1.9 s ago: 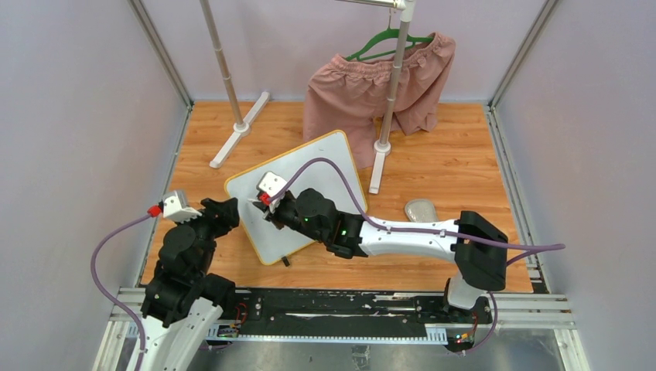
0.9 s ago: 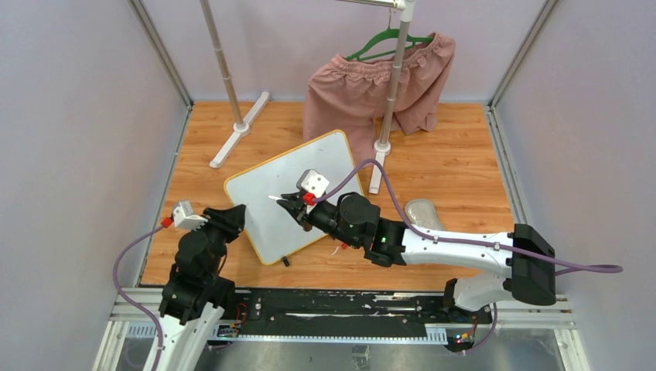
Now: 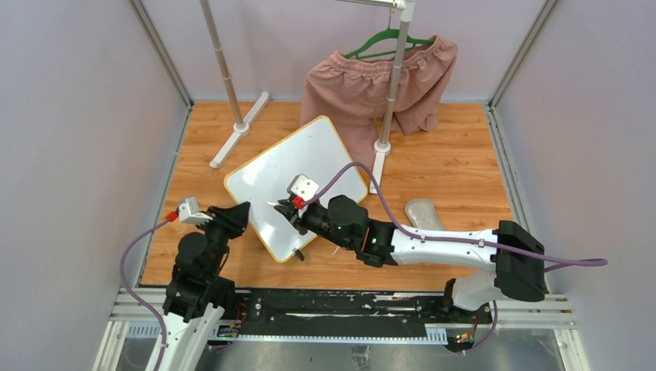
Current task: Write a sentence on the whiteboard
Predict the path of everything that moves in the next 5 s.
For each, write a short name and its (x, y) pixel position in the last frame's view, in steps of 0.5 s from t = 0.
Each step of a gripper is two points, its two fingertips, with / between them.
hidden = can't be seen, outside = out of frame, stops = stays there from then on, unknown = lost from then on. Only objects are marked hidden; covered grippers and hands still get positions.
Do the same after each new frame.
yellow-framed whiteboard: (297, 188) (310, 190) (313, 190) (309, 186) (310, 187) (315, 189) stops
white marker with red tip: (283, 207) (301, 205) (303, 209) (292, 205) (288, 205) (294, 206) (307, 204) (308, 205) (293, 206) (291, 202) (290, 199)
robot's left gripper: (242, 204)/(247, 201) (258, 204)/(263, 203) (264, 206)/(270, 205) (268, 205)/(269, 205) (270, 206)/(271, 206) (272, 207)/(274, 208) (278, 206)/(279, 206) (273, 212)/(279, 213) stops
robot's right gripper: (275, 204)/(277, 202) (293, 203)/(294, 201) (295, 206)/(296, 204) (284, 202)/(285, 200) (278, 202)/(280, 200) (285, 203)/(286, 201) (300, 201)/(301, 199) (301, 202)/(302, 200) (285, 203)/(286, 201) (279, 198)/(281, 196) (281, 195)/(282, 193)

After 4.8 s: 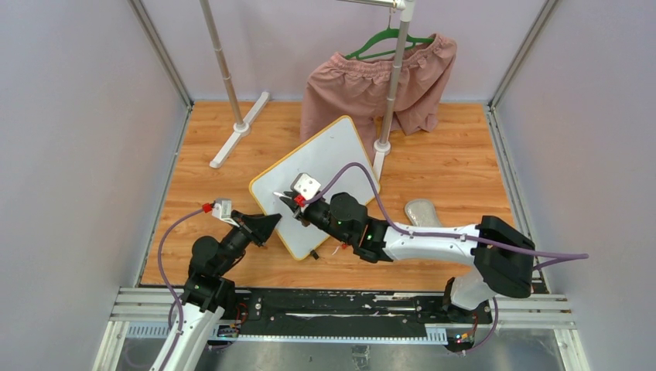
white marker with red tip: (290, 199) (292, 200) (297, 198) (299, 193) (296, 195) (296, 197) (297, 200) (299, 203) (304, 206) stops
robot's right gripper: (281, 195)/(283, 193) (284, 197)/(285, 195) (289, 195)/(291, 193) (289, 189)/(290, 187) (287, 191)/(288, 189) (290, 196)/(291, 194) (289, 198)/(291, 196) (289, 200)/(290, 198) (296, 208)/(297, 206) (298, 196)/(299, 194) (299, 201)/(300, 199)

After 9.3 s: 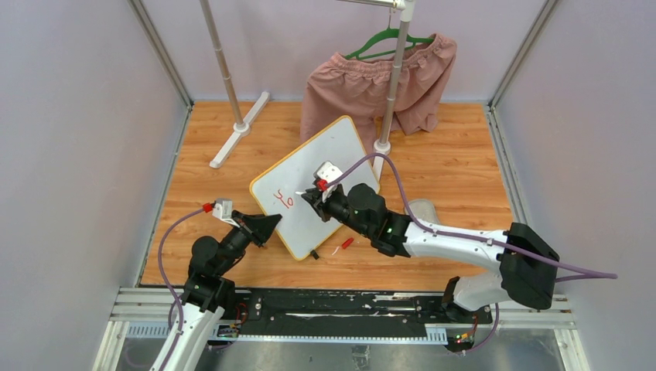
white marker with red tip: (312, 197) (312, 199) (313, 201) (314, 203) (315, 201) (314, 197) (313, 196) (314, 197) (317, 200) (323, 192) (327, 188)
robot's right gripper: (303, 192)/(305, 191) (301, 195)/(303, 193) (302, 196)/(303, 195) (305, 199)/(306, 198) (306, 196)/(307, 194) (305, 193)/(307, 192) (304, 192)/(306, 190) (306, 194)/(307, 192) (308, 196)/(310, 195) (322, 179)/(323, 177) (318, 183)/(320, 182)

